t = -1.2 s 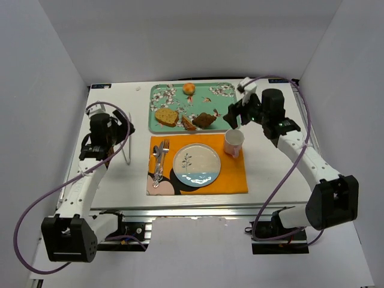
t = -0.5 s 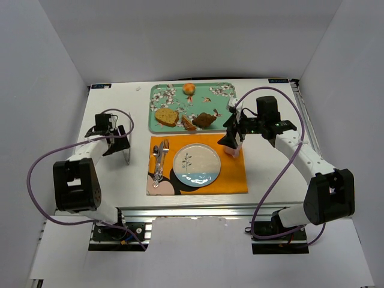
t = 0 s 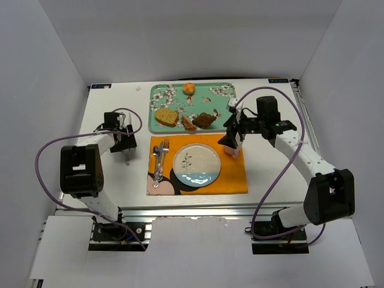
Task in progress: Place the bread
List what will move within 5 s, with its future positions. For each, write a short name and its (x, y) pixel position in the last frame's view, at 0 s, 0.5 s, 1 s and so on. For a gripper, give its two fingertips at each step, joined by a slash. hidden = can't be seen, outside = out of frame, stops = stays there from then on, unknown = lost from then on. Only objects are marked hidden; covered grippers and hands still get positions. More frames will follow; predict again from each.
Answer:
metal tongs: (127, 138) (127, 137) (147, 112) (174, 95) (178, 94) (178, 97) (177, 100) (180, 99) (181, 98) (181, 101) (175, 111)
robot's left gripper: (121, 150)/(135, 146) (127, 147)/(129, 147) (151, 116)/(153, 115) (178, 103)/(180, 100) (179, 103)/(183, 99) (174, 105)/(179, 101) (174, 106)/(179, 102) (177, 106)/(181, 101) (180, 104)/(183, 100) (182, 106)/(184, 103) (175, 104)/(177, 101)
robot's right gripper: (218, 141)/(223, 126) (221, 139)/(228, 124) (225, 136)/(233, 122) (227, 135)/(235, 121) (229, 135)/(237, 122) (229, 135)/(237, 121) stops

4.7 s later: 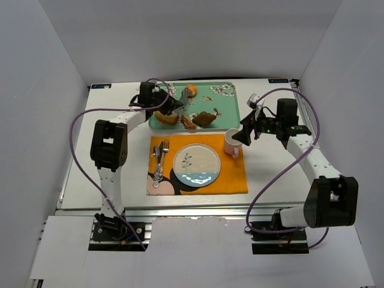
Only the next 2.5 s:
round orange bread roll: (191, 91) (193, 94) (195, 144) (194, 158) stops
metal tongs: (181, 103) (172, 116) (170, 161) (171, 171) (168, 162) (154, 139)
robot's left gripper: (181, 108)/(183, 105) (169, 121)/(172, 119) (165, 168)/(167, 166) (168, 178)/(171, 176) (165, 175)/(171, 171) (148, 144)/(151, 143)

